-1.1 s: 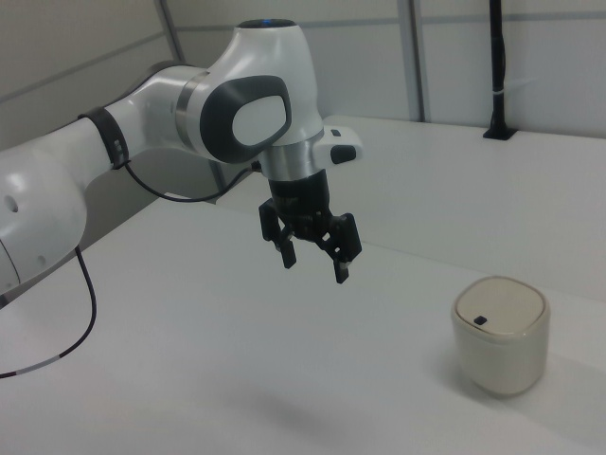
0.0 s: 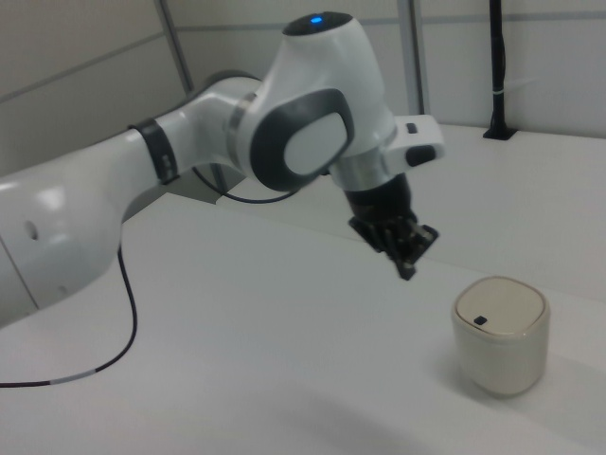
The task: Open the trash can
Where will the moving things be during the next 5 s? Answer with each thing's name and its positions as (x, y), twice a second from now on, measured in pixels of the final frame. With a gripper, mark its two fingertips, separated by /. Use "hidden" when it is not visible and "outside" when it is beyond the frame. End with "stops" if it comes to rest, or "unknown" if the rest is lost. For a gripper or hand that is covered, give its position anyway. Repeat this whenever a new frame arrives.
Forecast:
cream trash can lid: (500, 305) (502, 301) (504, 297) (507, 290) (511, 277) (515, 265) stops
gripper: (411, 276)/(411, 276) (485, 293)/(484, 293) (500, 313)/(500, 313) (474, 271)/(473, 271) (415, 263)/(398, 256) (368, 270)/(325, 255) (363, 273)/(315, 258) (346, 267)/(298, 255) (337, 273)/(289, 260) stops

